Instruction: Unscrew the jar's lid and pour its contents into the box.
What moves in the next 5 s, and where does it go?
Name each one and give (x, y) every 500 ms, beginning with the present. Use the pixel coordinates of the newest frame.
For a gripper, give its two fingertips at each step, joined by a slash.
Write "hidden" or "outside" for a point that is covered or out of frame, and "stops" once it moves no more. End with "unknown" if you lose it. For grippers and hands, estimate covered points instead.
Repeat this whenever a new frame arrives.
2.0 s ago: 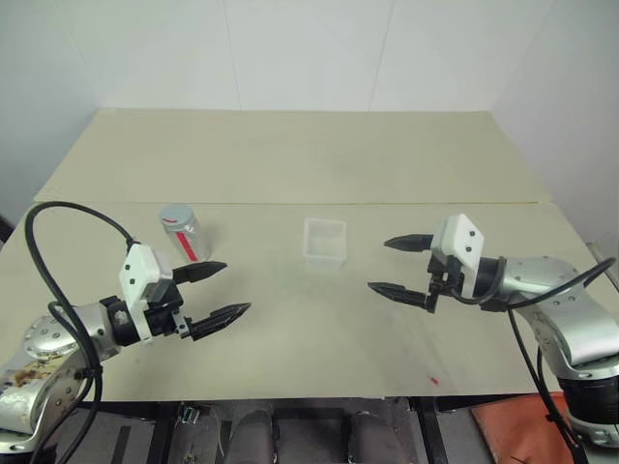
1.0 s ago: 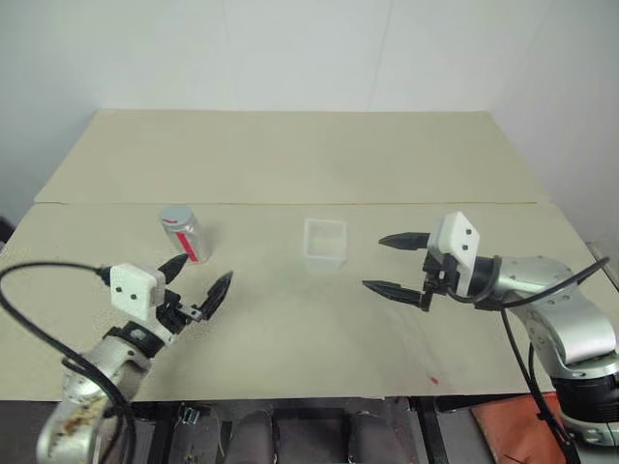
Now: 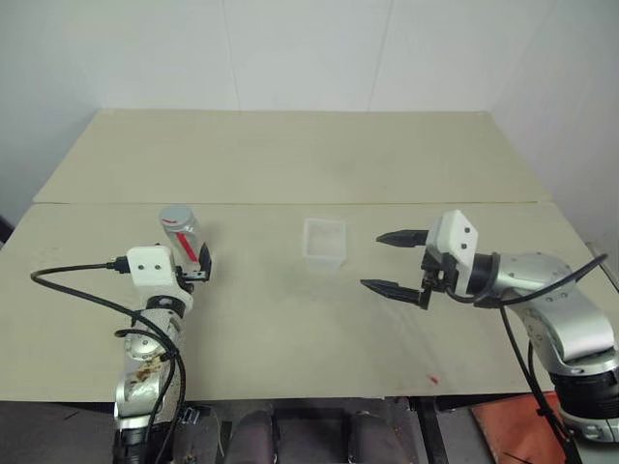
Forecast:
silver jar with red stripe: (187, 237) (187, 237) (194, 235) (236, 231) (282, 249) (287, 251) (292, 253) (290, 253) (280, 246) (275, 236) (277, 234)
grey lid with red mark: (176, 217) (176, 217) (184, 213) (228, 205) (279, 223) (284, 226) (290, 228) (287, 229) (277, 221) (270, 210) (272, 208)
left gripper: (159, 243)/(205, 243) (163, 237)/(210, 236) (180, 231)/(211, 232) (225, 222)/(253, 239) (275, 236)/(294, 265) (280, 238)/(299, 268) (284, 240)/(304, 271) (282, 239)/(302, 272) (272, 234)/(294, 263) (267, 225)/(291, 249) (268, 223)/(293, 247)
right gripper: (375, 240)/(360, 281) (377, 235)/(361, 277) (374, 232)/(357, 276) (350, 214)/(331, 259) (292, 201)/(272, 241) (287, 205)/(271, 240) (282, 210)/(269, 239) (290, 208)/(280, 246) (296, 200)/(282, 240) (300, 185)/(275, 221) (292, 186)/(267, 217)

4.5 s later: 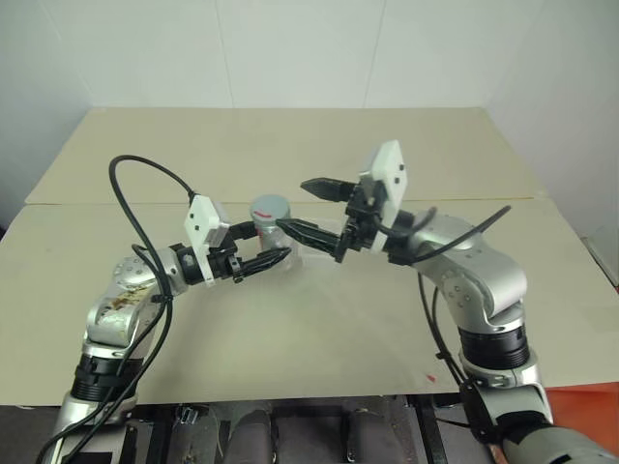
silver jar with red stripe: (275, 236) (277, 234) (280, 233) (284, 240) (298, 273) (298, 267) (262, 230) (270, 220) (274, 218) (274, 219) (280, 231)
grey lid with red mark: (270, 210) (272, 208) (275, 206) (280, 214) (296, 247) (295, 242) (257, 205) (265, 195) (270, 192) (272, 195) (277, 206)
left gripper: (267, 225)/(291, 249) (268, 223)/(293, 247) (270, 221)/(295, 244) (274, 227)/(299, 253) (290, 252)/(309, 293) (288, 246)/(307, 288) (253, 219)/(280, 244) (260, 211)/(285, 233) (263, 208)/(288, 229) (264, 211)/(289, 231) (269, 221)/(295, 244)
right gripper: (300, 185)/(275, 221) (292, 186)/(267, 217) (284, 187)/(259, 212) (279, 196)/(259, 222) (280, 228)/(287, 270) (284, 226)/(285, 286) (308, 198)/(289, 241) (299, 182)/(268, 214) (283, 176)/(247, 197) (278, 177)/(246, 197) (276, 187)/(254, 210)

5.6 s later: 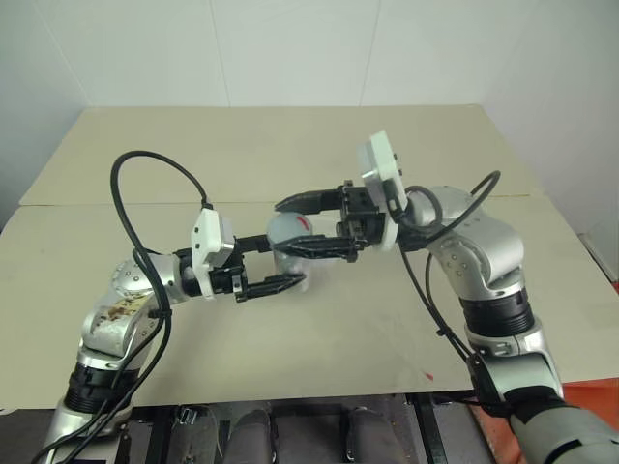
silver jar with red stripe: (292, 257) (297, 274) (284, 249) (263, 214) (270, 206) (277, 207) (274, 207) (264, 204) (264, 205) (267, 205) (269, 205)
grey lid with red mark: (289, 230) (296, 250) (280, 226) (258, 189) (268, 181) (274, 181) (273, 181) (261, 178) (259, 179) (264, 179) (266, 179)
left gripper: (281, 242)/(306, 276) (290, 254)/(309, 298) (274, 234)/(299, 274) (252, 205)/(280, 225) (257, 199)/(288, 212) (262, 200)/(293, 215) (260, 200)/(290, 215) (249, 196)/(281, 215) (249, 197)/(282, 216) stops
right gripper: (275, 208)/(272, 246) (279, 229)/(292, 274) (288, 206)/(289, 259) (304, 173)/(281, 208) (292, 157)/(255, 181) (287, 163)/(250, 184) (291, 162)/(254, 186) (296, 167)/(260, 195) (297, 168)/(262, 199) (276, 156)/(239, 188) (278, 156)/(240, 184)

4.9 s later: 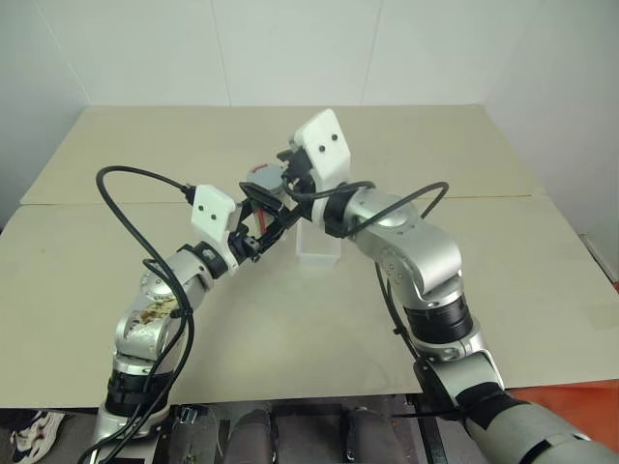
right gripper: (277, 156)/(239, 184) (284, 156)/(246, 186) (288, 158)/(251, 188) (293, 160)/(256, 190) (298, 162)/(261, 193) (304, 164)/(268, 194) (315, 163)/(279, 192) (317, 162)/(281, 191) (296, 158)/(260, 191) (284, 154)/(248, 187) (282, 156)/(247, 188)

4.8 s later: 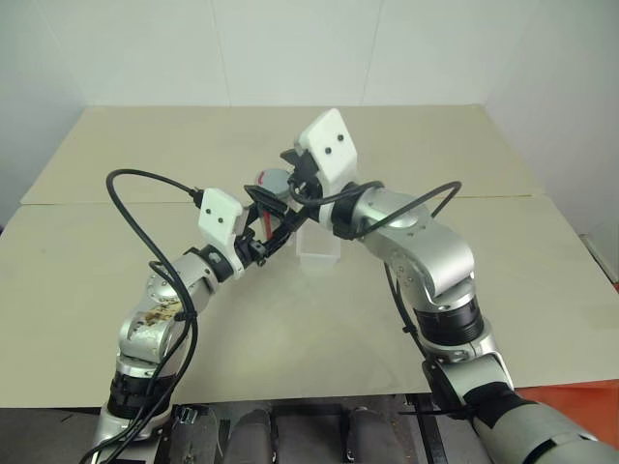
silver jar with red stripe: (277, 211) (276, 210) (276, 210) (274, 210) (269, 209) (264, 216) (266, 224) (270, 228) (271, 228) (272, 232) (275, 247)
grey lid with red mark: (275, 184) (274, 183) (274, 183) (272, 183) (266, 182) (260, 189) (261, 197) (266, 200) (267, 201) (268, 205) (274, 202)
left gripper: (263, 203)/(293, 222) (263, 203)/(293, 222) (262, 203)/(293, 222) (261, 203)/(292, 221) (255, 201)/(289, 219) (254, 210)/(284, 229) (258, 218)/(285, 239) (262, 221)/(289, 243) (262, 221)/(289, 243) (263, 225)/(289, 246) (266, 239)/(290, 262)
right gripper: (280, 155)/(244, 187) (287, 158)/(251, 190) (294, 161)/(259, 194) (302, 164)/(267, 198) (311, 171)/(278, 204) (305, 169)/(274, 207) (286, 168)/(256, 206) (269, 172)/(241, 209) (262, 179)/(238, 212) (260, 186)/(241, 214) (265, 183)/(246, 212)

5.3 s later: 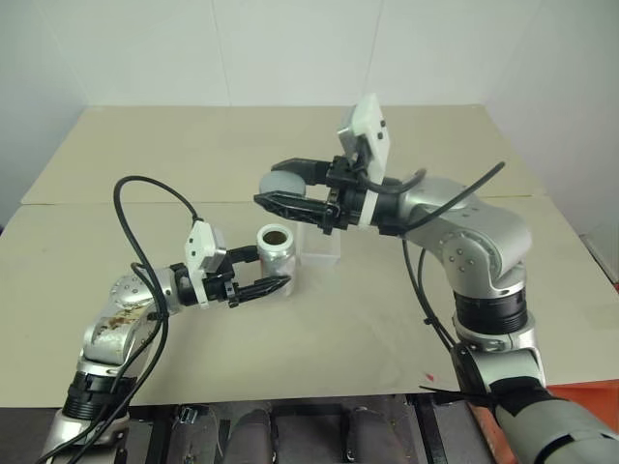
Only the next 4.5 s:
silver jar with red stripe: (278, 260) (261, 237) (256, 224) (259, 204) (275, 167) (311, 169) (325, 184) (299, 167) (305, 165) (314, 188)
grey lid with red mark: (282, 188) (363, 211) (391, 247) (391, 248) (392, 249) (399, 252) stops
left gripper: (270, 251)/(291, 277) (253, 229)/(276, 254) (249, 217)/(274, 241) (253, 195)/(273, 220) (274, 151)/(285, 176) (317, 152)/(328, 160) (329, 174)/(340, 179) (298, 164)/(305, 148) (304, 160)/(312, 144) (314, 183)/(326, 170)
right gripper: (271, 168)/(253, 198) (362, 192)/(339, 207) (395, 223)/(369, 239) (393, 224)/(367, 248) (378, 219)/(361, 252) (372, 215)/(355, 248) (374, 213)/(355, 244) (373, 208)/(353, 239) (374, 204)/(354, 234) (374, 201)/(354, 230)

